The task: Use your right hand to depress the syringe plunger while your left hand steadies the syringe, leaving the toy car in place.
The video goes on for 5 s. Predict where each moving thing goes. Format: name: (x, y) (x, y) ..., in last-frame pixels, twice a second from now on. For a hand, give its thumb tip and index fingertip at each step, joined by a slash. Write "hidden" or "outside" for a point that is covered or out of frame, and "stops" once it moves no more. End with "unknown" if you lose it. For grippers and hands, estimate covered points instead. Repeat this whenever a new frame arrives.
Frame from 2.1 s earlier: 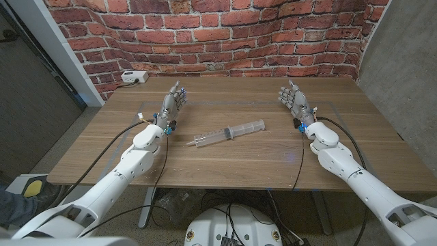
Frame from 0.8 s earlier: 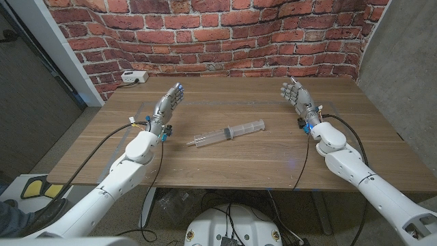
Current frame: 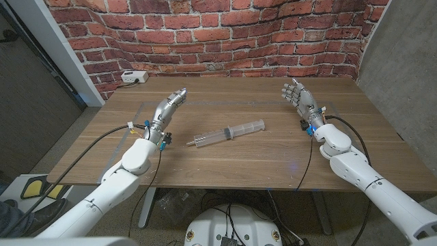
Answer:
left robot hand: (186, 90)/(184, 88) (192, 96)/(187, 91) (199, 102)/(191, 93) (207, 108)/(195, 94) (213, 112)/(201, 96) (216, 118)/(203, 101) (216, 125)/(206, 106) (213, 129)/(206, 111) (211, 133)/(208, 113) (212, 135)/(211, 115) (214, 138)/(213, 118)

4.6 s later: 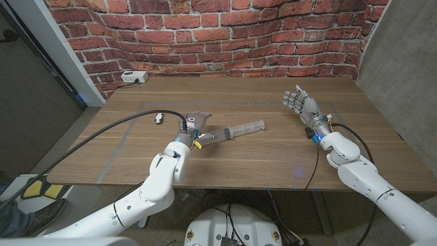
large clear plastic syringe: (227, 134) (227, 134) (227, 134) (227, 134) (227, 134) (228, 134) (229, 134) (229, 135) (228, 133) (226, 129) (224, 124)
left robot hand: (212, 136)/(212, 115) (214, 138)/(213, 119) (216, 140)/(214, 122) (218, 142)/(214, 125) (218, 144)/(215, 128) (218, 145)/(216, 129) (217, 145)/(217, 130) (216, 144)/(217, 130) (216, 142)/(216, 129) (215, 138)/(215, 126) (214, 133)/(213, 121)

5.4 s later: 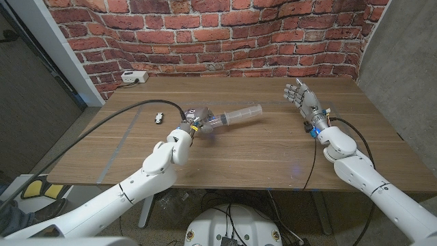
large clear plastic syringe: (224, 120) (224, 110) (225, 100) (223, 95) (223, 92) (226, 90) (229, 87) (231, 87) stops
left robot hand: (213, 130)/(212, 117) (213, 122)/(211, 109) (214, 114)/(212, 101) (214, 111)/(213, 97) (214, 107)/(212, 94) (217, 105)/(214, 91) (220, 104)/(217, 90) stops
right robot hand: (297, 79)/(286, 85) (296, 72)/(285, 78) (295, 64)/(284, 70) (294, 61)/(287, 65) (290, 59)/(289, 58) (286, 57)/(287, 53) (283, 58)/(284, 50) (278, 60)/(280, 49) (272, 61)/(274, 51) (272, 62)/(271, 54) (272, 62)/(270, 57)

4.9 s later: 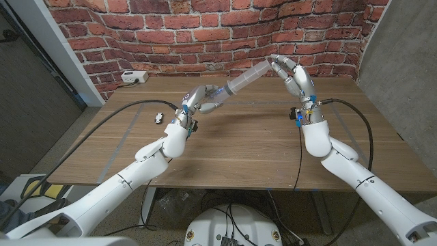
left robot hand: (223, 103)/(220, 90) (223, 104)/(219, 90) (223, 105)/(219, 91) (222, 104)/(219, 90) (222, 103)/(219, 89) (222, 102)/(219, 88) (222, 101)/(219, 86) (223, 99)/(220, 84) (225, 96)/(222, 82) (226, 95)/(223, 80) (227, 94)/(225, 79)
right robot hand: (272, 62)/(270, 56) (272, 63)/(268, 61) (270, 63)/(268, 59) (270, 63)/(267, 59) (269, 63)/(267, 60) (267, 63)/(266, 61) (265, 64)/(266, 62) (264, 64)/(265, 63) (262, 64)/(263, 63) (260, 66)/(262, 64) (257, 68)/(260, 67)

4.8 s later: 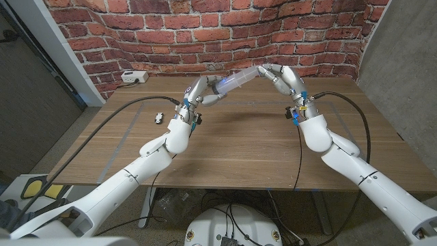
right robot hand: (258, 67)/(261, 66) (256, 69)/(259, 68) (253, 71)/(257, 70) (251, 73)/(254, 72) (249, 75)/(252, 74) (248, 76)/(250, 75) (248, 76)/(250, 75) (248, 76)/(250, 75) (249, 76)/(251, 76) (251, 75)/(253, 75) (252, 74)/(254, 74)

